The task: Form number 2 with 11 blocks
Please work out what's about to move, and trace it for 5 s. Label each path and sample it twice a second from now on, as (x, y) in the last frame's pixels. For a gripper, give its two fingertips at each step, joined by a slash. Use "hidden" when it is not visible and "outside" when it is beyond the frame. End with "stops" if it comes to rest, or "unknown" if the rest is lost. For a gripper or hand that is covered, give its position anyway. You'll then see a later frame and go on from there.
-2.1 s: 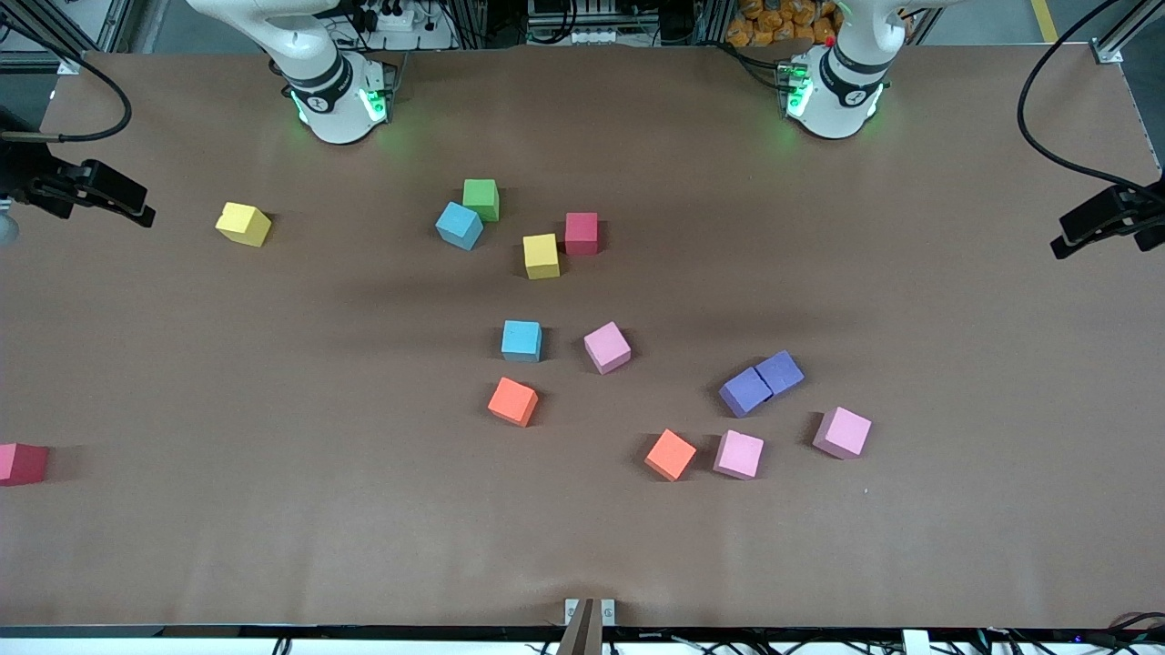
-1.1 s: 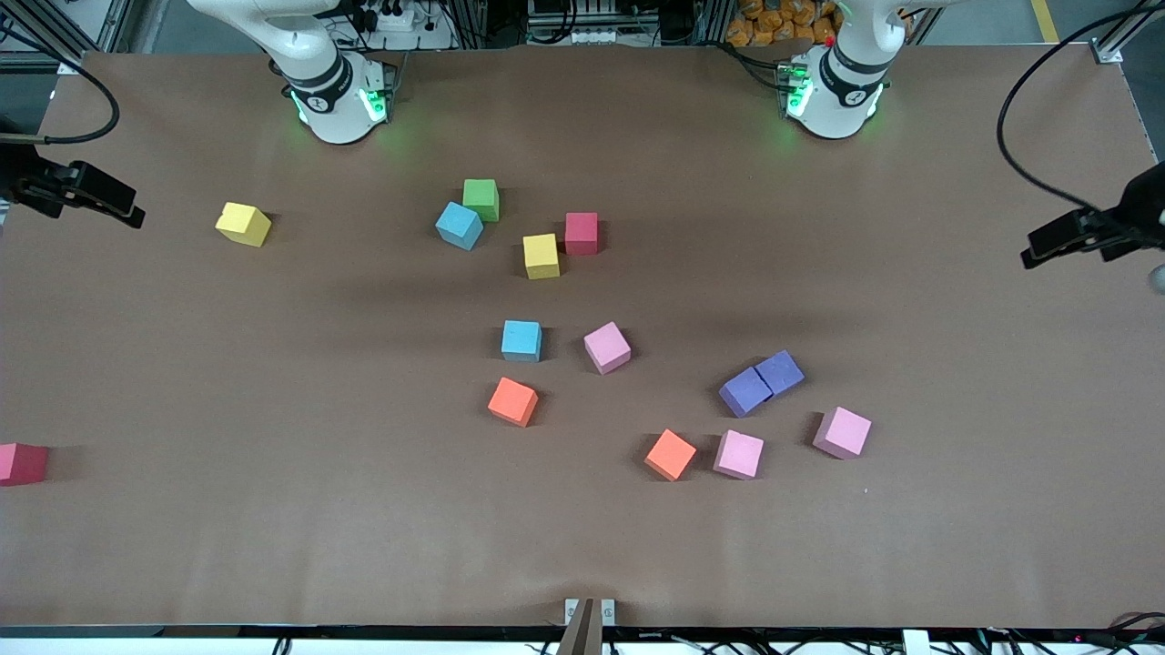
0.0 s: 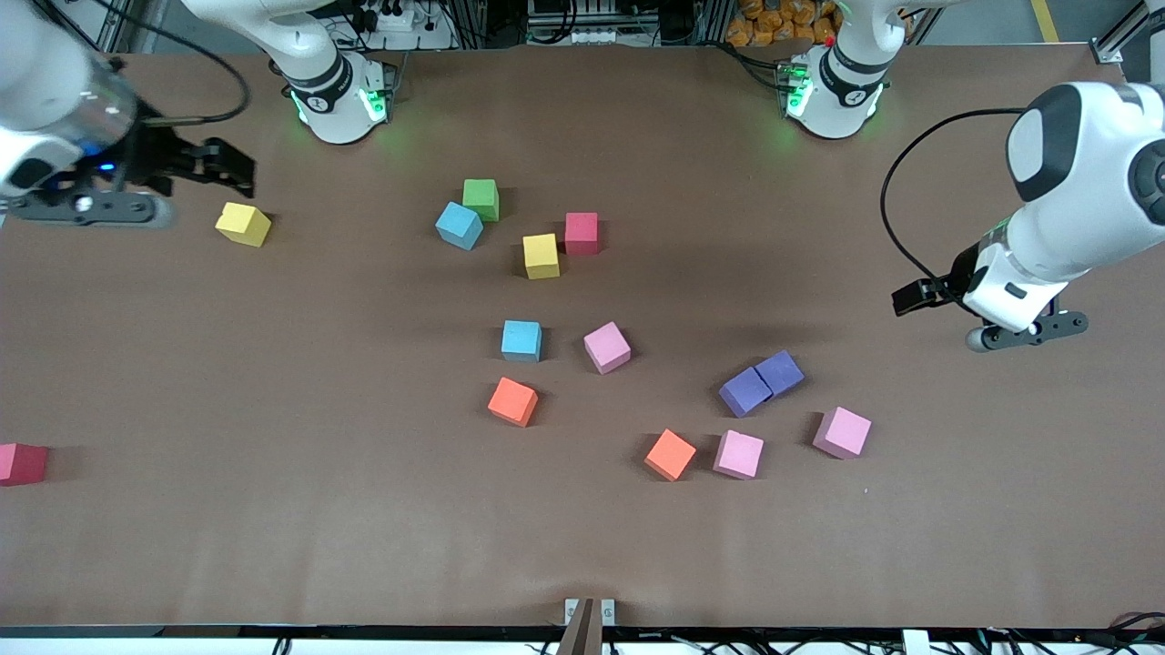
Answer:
robot's left gripper: (900, 312)/(957, 300) (925, 329)/(978, 312) (965, 331)/(1014, 309) (973, 337)/(1023, 315) (921, 343)/(971, 324) (854, 345)/(904, 327) (794, 361)/(841, 341) (774, 369)/(819, 348) (761, 366)/(805, 343) (685, 326)/(729, 304) (638, 286)/(682, 264)
robot's right gripper: (175, 188)/(250, 189) (275, 168)/(346, 175) (353, 162)/(418, 172) (396, 164)/(454, 173) (417, 170)/(470, 177) (429, 177)/(477, 182) (437, 181)/(483, 186) (455, 186)/(500, 192) (455, 191)/(499, 197) (456, 196)/(497, 201) (466, 200)/(492, 203)

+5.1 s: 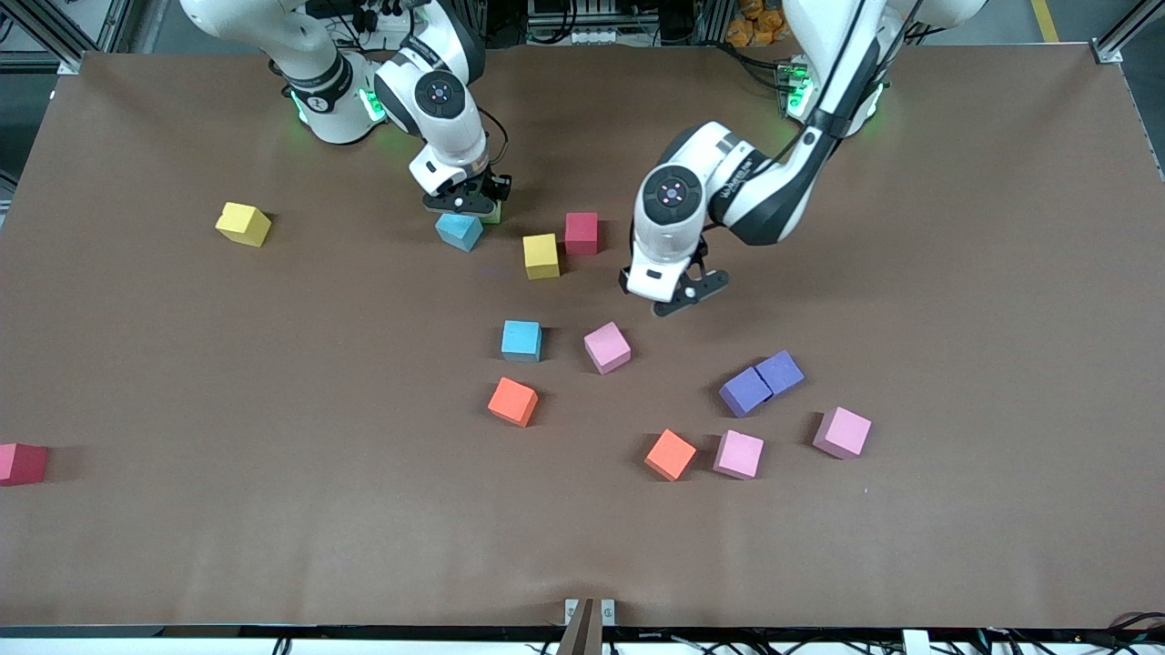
green block: (482, 204) (484, 219) (474, 242) (466, 253) (477, 245) (488, 236) (498, 228) stops
light blue block: (459, 229) (454, 236) (441, 249) (430, 257) stops
robot's left gripper: (639, 288)/(683, 265) (683, 321)/(724, 292) (704, 340)/(743, 308) (737, 368)/(774, 333) (734, 367)/(772, 333) (733, 367)/(770, 332) (732, 367)/(770, 332) (732, 366)/(769, 332) (731, 366)/(769, 332) (729, 365)/(766, 331) (716, 363)/(755, 330)
robot's right gripper: (467, 201)/(492, 203) (477, 211)/(501, 212) (453, 244)/(478, 244) (448, 252)/(473, 252) (461, 242)/(486, 244) (476, 232)/(501, 236) (486, 226)/(510, 229) stops

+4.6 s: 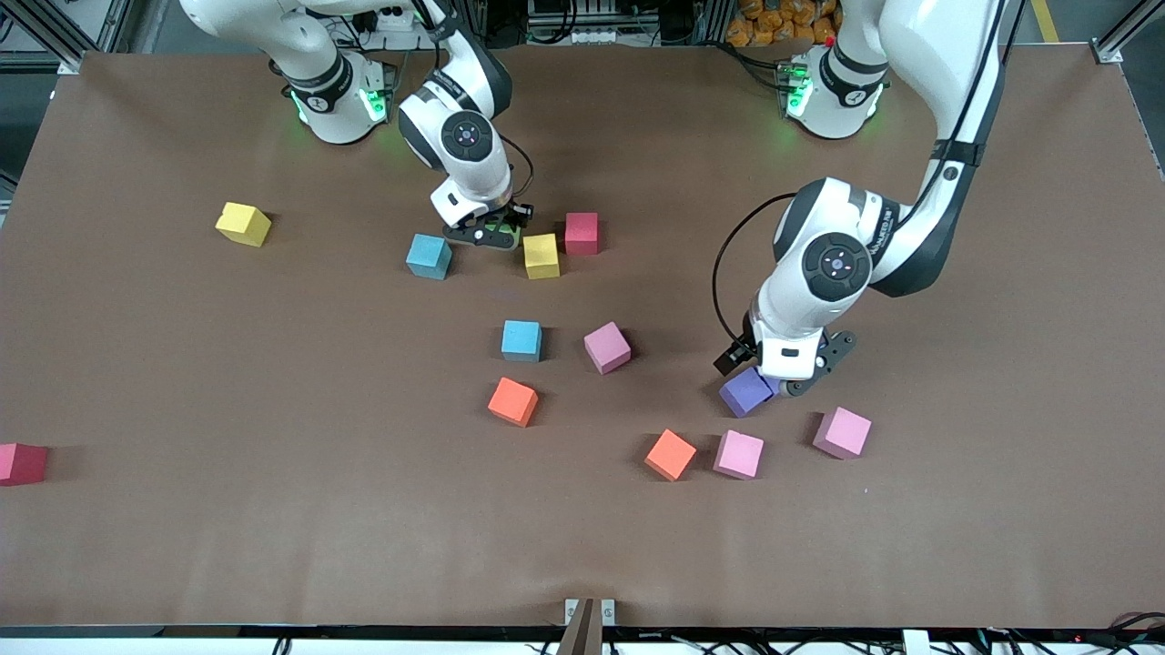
robot's left gripper: (727, 365)/(765, 331) (713, 363)/(751, 330) (686, 356)/(727, 327) (670, 348)/(713, 322) (658, 345)/(702, 321) (629, 335)/(675, 313) (590, 303)/(636, 287) (556, 280)/(602, 269) (529, 276)/(574, 267) (523, 269)/(568, 262) (524, 268)/(565, 262)
robot's right gripper: (487, 223)/(511, 227) (488, 222)/(513, 226) (479, 219)/(522, 226) (483, 212)/(527, 218) (475, 199)/(525, 205) (419, 237)/(473, 237) (359, 273)/(418, 262) (312, 291)/(373, 272) (263, 300)/(327, 276) (242, 307)/(307, 280) (241, 307)/(306, 280)

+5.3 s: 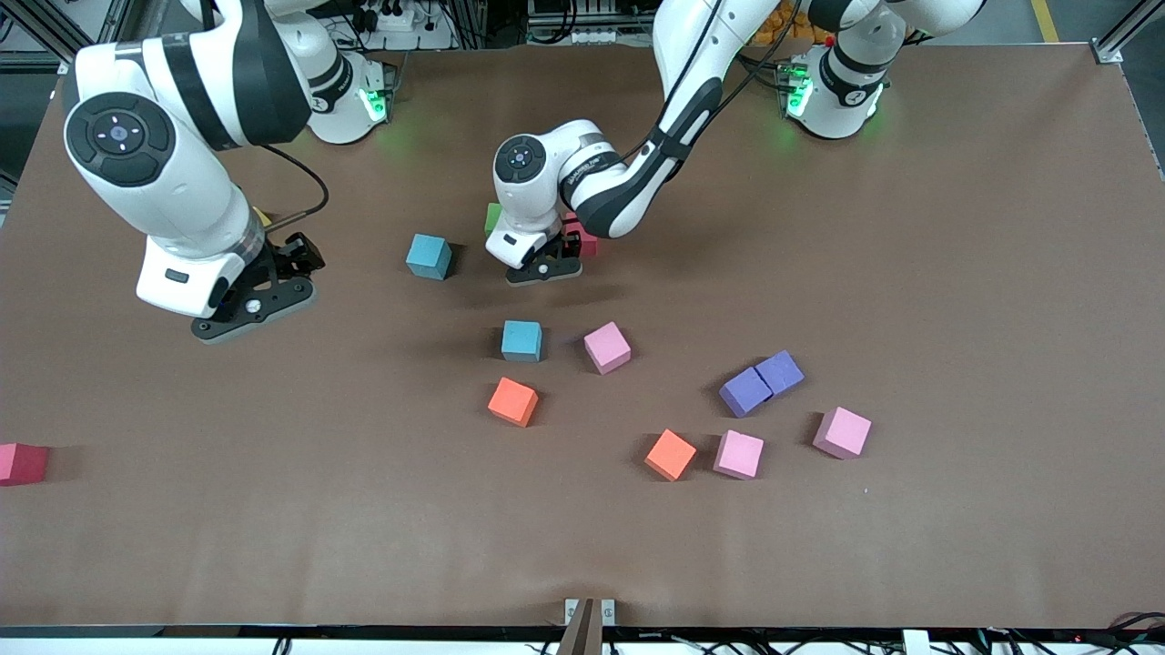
yellow block: hidden hidden hidden hidden (542, 257) (542, 249) (537, 238) (536, 213) (539, 203) (542, 207) (545, 211)
robot's left gripper: (529, 269)/(560, 263) (530, 266)/(553, 261) (532, 266)/(554, 259) (548, 265)/(568, 254) (550, 270)/(567, 253) (544, 252)/(554, 231) (545, 249)/(549, 227) (548, 216)/(550, 194) (556, 217)/(558, 196) stops

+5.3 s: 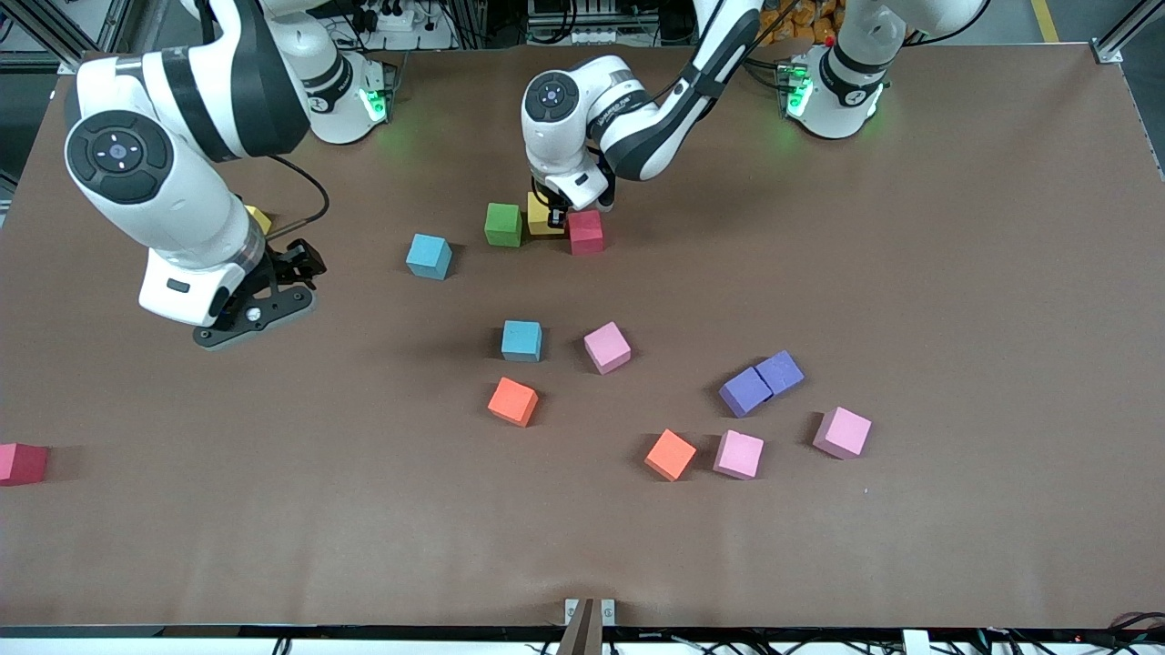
robot's left gripper: (558, 221)/(559, 199) (557, 224)/(559, 202) (545, 235)/(548, 215) (543, 235)/(547, 215) (549, 237)/(553, 216) (552, 238)/(555, 217) (547, 239)/(551, 219) stops
robot's right gripper: (242, 311)/(307, 285) (242, 311)/(307, 285) (242, 311)/(307, 285) (242, 311)/(307, 285) (242, 311)/(307, 285) (243, 312)/(308, 285) (243, 312)/(308, 286) (244, 312)/(308, 286) (242, 312)/(307, 286) (219, 309)/(288, 287) (170, 293)/(246, 276)

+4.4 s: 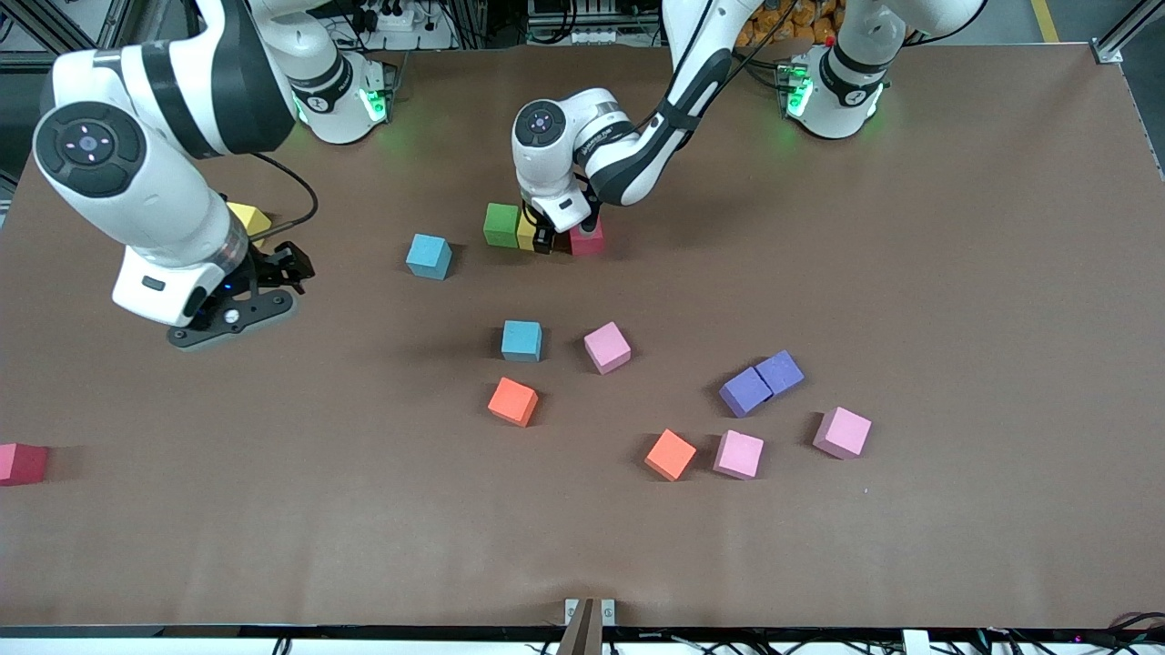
robot's left gripper: (545, 247)/(552, 215) (545, 247)/(551, 214) (560, 248)/(565, 214) (589, 264)/(587, 230) (595, 254)/(590, 220) (589, 241)/(586, 207) (590, 235)/(587, 202) (592, 236)/(590, 205) (590, 240)/(590, 213) (585, 250)/(586, 223) (578, 258)/(578, 231)
robot's right gripper: (228, 311)/(295, 288) (190, 300)/(263, 281) (123, 286)/(204, 273) (131, 281)/(212, 267) (134, 281)/(214, 266) (130, 280)/(210, 265) (120, 274)/(200, 259) (106, 258)/(188, 242) (84, 252)/(168, 237) (89, 248)/(172, 233) (79, 244)/(164, 230)

